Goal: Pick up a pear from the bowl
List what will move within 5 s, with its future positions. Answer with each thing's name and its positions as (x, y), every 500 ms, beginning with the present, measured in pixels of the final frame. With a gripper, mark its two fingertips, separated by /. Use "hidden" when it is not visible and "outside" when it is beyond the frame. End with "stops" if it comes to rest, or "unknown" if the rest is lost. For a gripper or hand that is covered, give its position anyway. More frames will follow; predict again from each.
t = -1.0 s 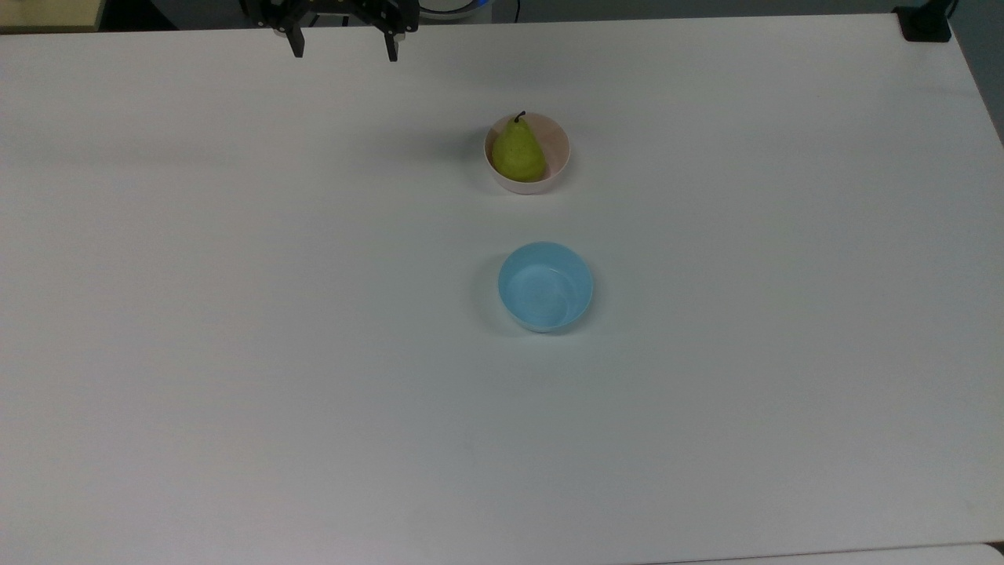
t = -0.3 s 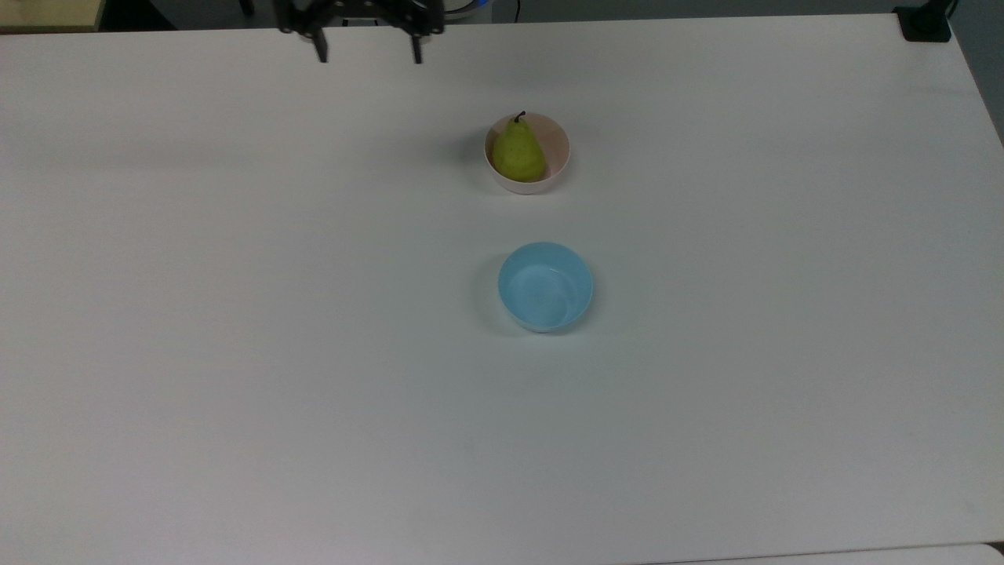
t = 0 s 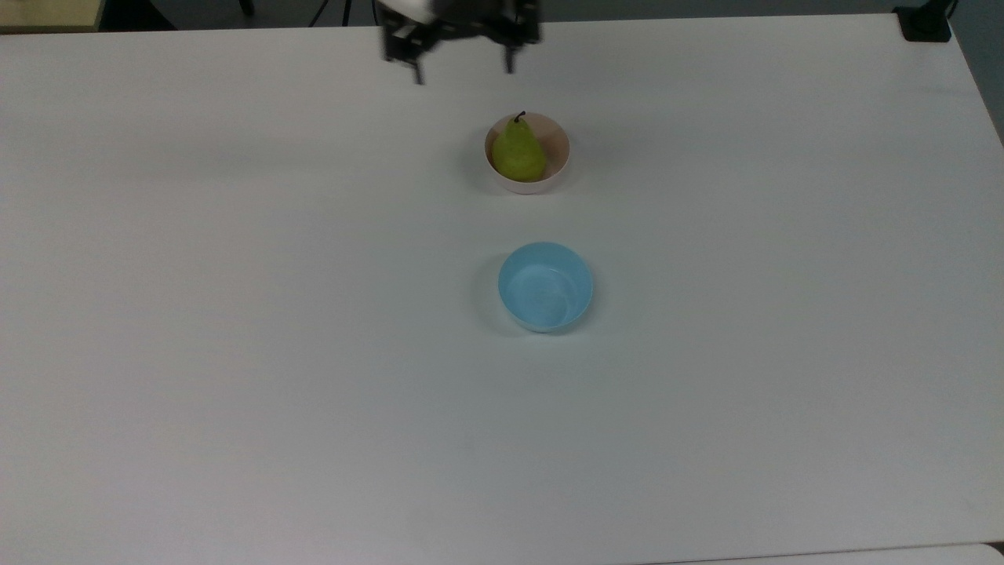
green pear: (518, 151) (518, 151) (518, 151) (518, 150) (519, 149) (512, 144) (458, 132) (405, 170) (382, 212) stops
gripper: (421, 81)/(501, 72) (527, 134)/(591, 114) (518, 170)/(575, 148) (513, 169)/(559, 149) (514, 168)/(549, 153) (514, 161)/(549, 146) (467, 136)/(509, 121) (369, 179)/(412, 170) (364, 229)/(411, 220) (340, 214)/(411, 207) (322, 98)/(403, 102)

